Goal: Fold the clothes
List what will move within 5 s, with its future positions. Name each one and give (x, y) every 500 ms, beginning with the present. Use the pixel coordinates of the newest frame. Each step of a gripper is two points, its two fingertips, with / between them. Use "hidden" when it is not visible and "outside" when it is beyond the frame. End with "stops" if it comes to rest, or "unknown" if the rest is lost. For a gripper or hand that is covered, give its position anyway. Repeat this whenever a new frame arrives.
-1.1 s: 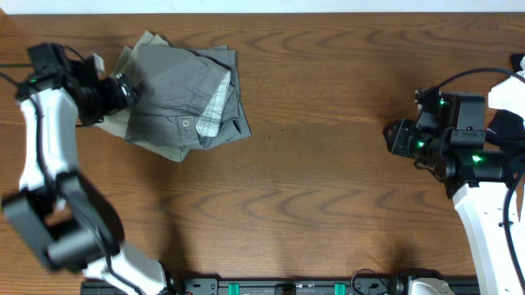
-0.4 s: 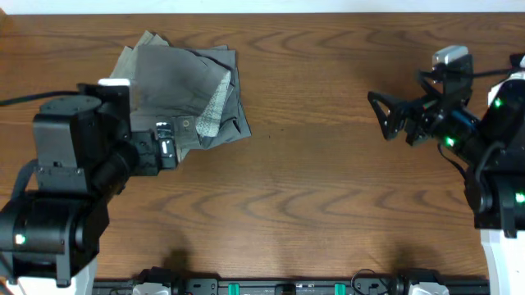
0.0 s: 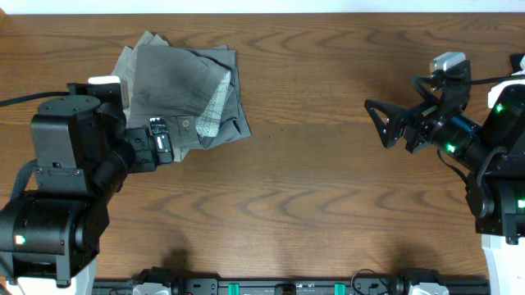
robot's left gripper: (107, 124)/(164, 121) (106, 125)/(163, 121) (105, 125)/(162, 121) (105, 125)/(162, 121) (105, 125)/(162, 121) (105, 125)/(162, 121) (99, 115)/(158, 111) (70, 147)/(130, 136) (94, 180)/(147, 170) (124, 173)/(168, 166) (130, 174)/(173, 167)
robot's right gripper: (367, 102)/(408, 81) (375, 110)/(423, 83) (374, 172)/(425, 150) (361, 177)/(405, 160) stops

